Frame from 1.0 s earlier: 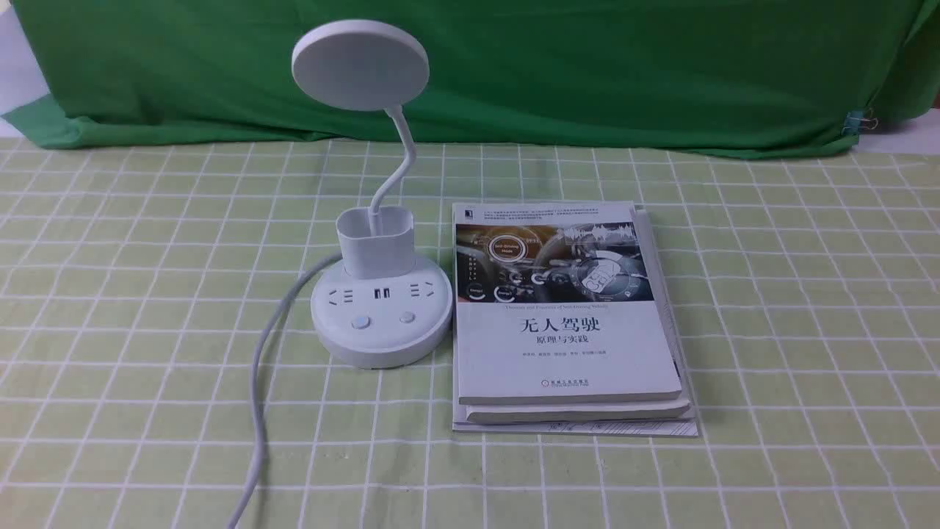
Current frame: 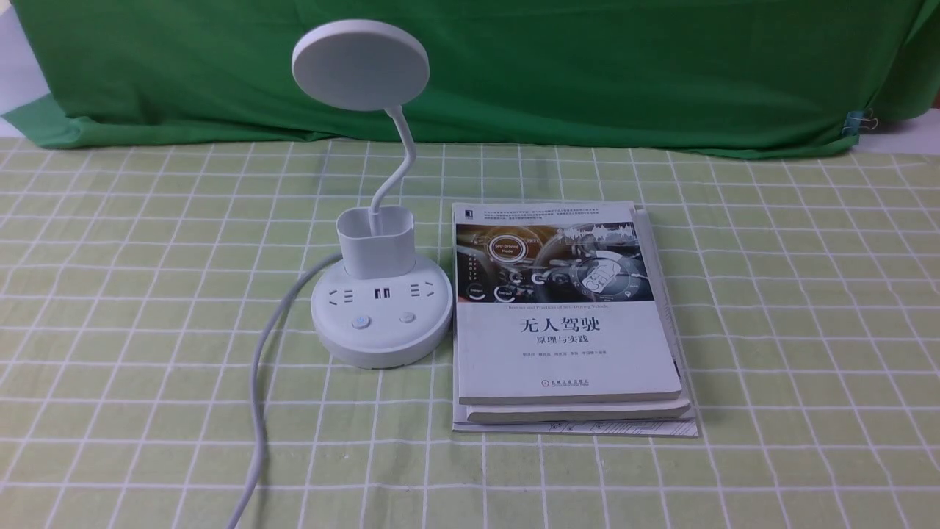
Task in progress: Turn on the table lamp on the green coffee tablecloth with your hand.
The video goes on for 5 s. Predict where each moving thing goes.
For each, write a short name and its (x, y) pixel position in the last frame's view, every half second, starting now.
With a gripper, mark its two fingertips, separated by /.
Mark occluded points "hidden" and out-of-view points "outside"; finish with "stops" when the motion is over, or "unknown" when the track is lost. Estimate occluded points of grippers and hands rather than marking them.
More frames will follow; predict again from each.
robot's left gripper: outside outside (5, 295)/(8, 295) (119, 330)/(121, 329) (367, 262)/(369, 263) (403, 275)/(405, 275) (413, 313)/(415, 313) (413, 279)/(415, 280) (410, 302)/(412, 302) (411, 305)/(413, 305) (407, 314)/(409, 314)

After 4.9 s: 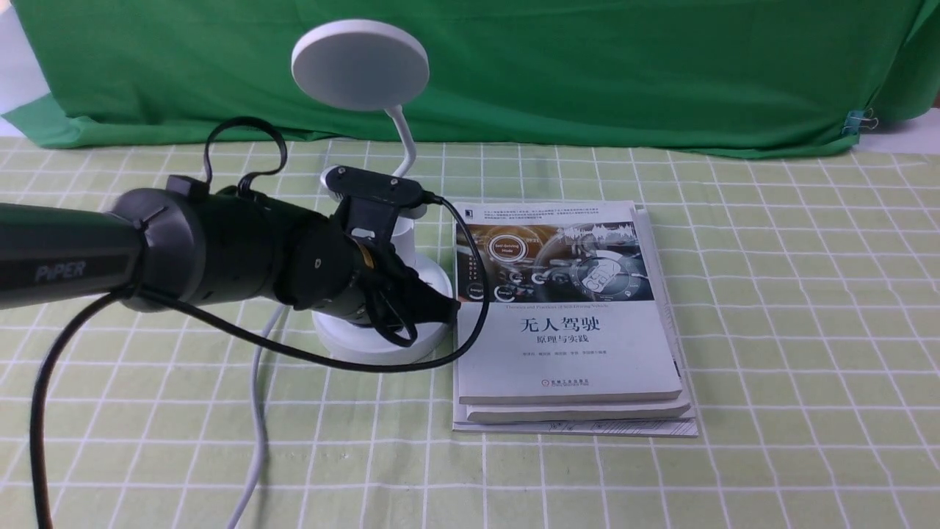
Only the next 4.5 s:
robot's left gripper: (407, 311)/(409, 312) (404, 304)/(405, 305) (325, 355)/(328, 355) (212, 367)/(214, 368) (148, 358)/(150, 359) (119, 358)/(122, 359) (41, 481)/(44, 482) (1, 475)/(5, 475) outside outside

